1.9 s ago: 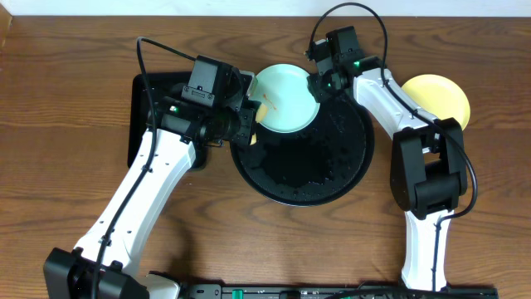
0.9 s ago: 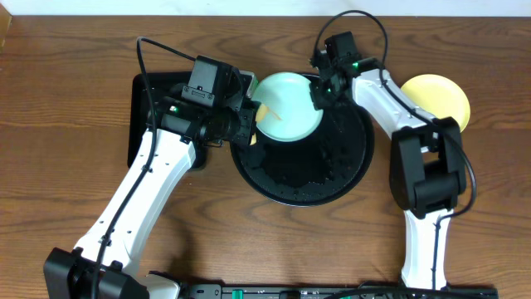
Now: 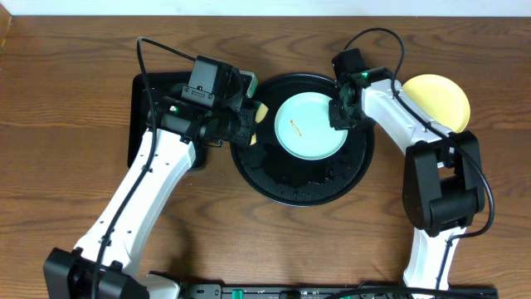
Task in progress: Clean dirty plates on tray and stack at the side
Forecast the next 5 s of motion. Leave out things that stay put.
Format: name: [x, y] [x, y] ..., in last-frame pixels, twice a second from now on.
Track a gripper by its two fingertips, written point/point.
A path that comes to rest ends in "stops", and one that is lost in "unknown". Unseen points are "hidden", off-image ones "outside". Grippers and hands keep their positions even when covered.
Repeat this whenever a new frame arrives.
mint green plate: [310, 125] [310, 125] [310, 125] [312, 127] [318, 130] [322, 130] stops
yellow and green sponge: [255, 123] [255, 123] [255, 123] [257, 116] [276, 114] [304, 128] [311, 130] [318, 132] stops
robot's left gripper: [251, 124]/[253, 125] [251, 124]/[253, 125] [251, 124]/[253, 125] [251, 123]/[253, 123] [273, 107]/[275, 107] [303, 131]/[305, 132] [314, 130]/[316, 130] [314, 137]/[316, 137] [315, 136]/[317, 137] [312, 132]/[313, 133] [313, 128]/[315, 129]
robot's right gripper: [341, 123]/[351, 122] [339, 119]/[348, 118] [343, 118]/[348, 118] [343, 118]/[343, 118] [354, 129]/[354, 129] stops

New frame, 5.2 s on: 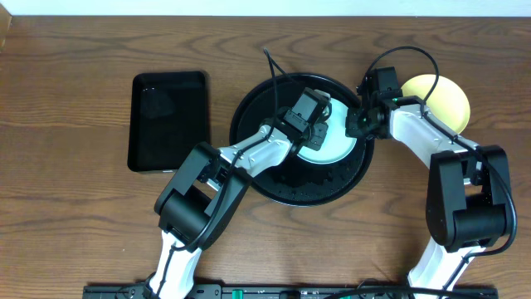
mint green plate: [323, 130] [323, 130] [323, 130] [323, 130] [321, 122] [318, 110] [311, 85] [317, 76] [340, 76] [411, 83] [431, 100]
yellow and green sponge: [318, 129] [317, 124] [310, 116] [313, 104] [276, 90] [220, 79] [155, 96] [166, 108] stops
robot's left gripper: [313, 127]/[315, 128] [310, 122]/[311, 123] [303, 112]/[305, 113] [309, 101]/[310, 102] [309, 55]/[311, 56] [206, 86]/[208, 86] [157, 101]/[159, 101] [169, 110]/[170, 110] stops
robot's right gripper: [354, 128]/[354, 128] [354, 128]/[354, 128] [354, 128]/[354, 128] [354, 128]/[354, 128] [354, 128]/[354, 128] [355, 89]/[355, 89] [340, 72]/[340, 72] [341, 76]/[341, 76] [362, 72]/[362, 72] [474, 88]/[474, 88] [464, 98]/[482, 108]

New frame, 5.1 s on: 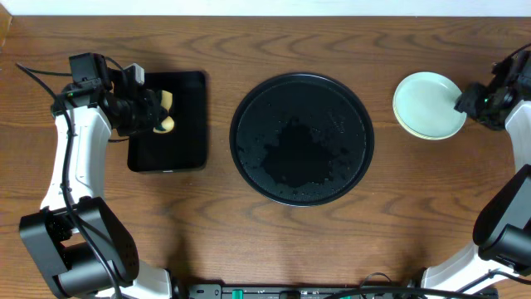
yellow and green sponge: [163, 111] [163, 120] [176, 132] [178, 134] [176, 135] [173, 136] [168, 138] [163, 140] stops
robot's left gripper: [164, 114]/[166, 113] [165, 123]/[168, 122] [157, 123]/[180, 115] [183, 118]/[184, 117] [198, 124]/[199, 124] [187, 135]/[191, 135] [173, 135]/[177, 135] [153, 137]/[184, 130] stops
robot's right gripper: [456, 100]/[476, 111] [395, 104]/[415, 111] [369, 107]/[395, 111] [353, 111]/[382, 114] [349, 115]/[384, 117] [349, 114]/[384, 116] [350, 114]/[386, 116] [350, 114]/[386, 116] [350, 114]/[386, 116] [350, 114]/[386, 116] [385, 83]/[434, 79]

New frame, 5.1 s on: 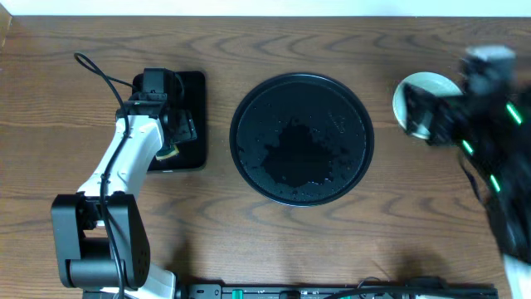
robot's left gripper: [153, 137]/[185, 130] [153, 137]/[184, 130] [153, 137]/[184, 130] [153, 137]/[184, 130] [153, 137]/[185, 130] [153, 137]/[185, 130] [152, 135]/[184, 129] [109, 123]/[151, 110] [124, 184]/[161, 173] [132, 159]/[177, 157] [149, 172]/[190, 168]
robot's right gripper: [404, 86]/[460, 81] [453, 184]/outside [420, 162]/[483, 157] [383, 170]/[430, 163] stops

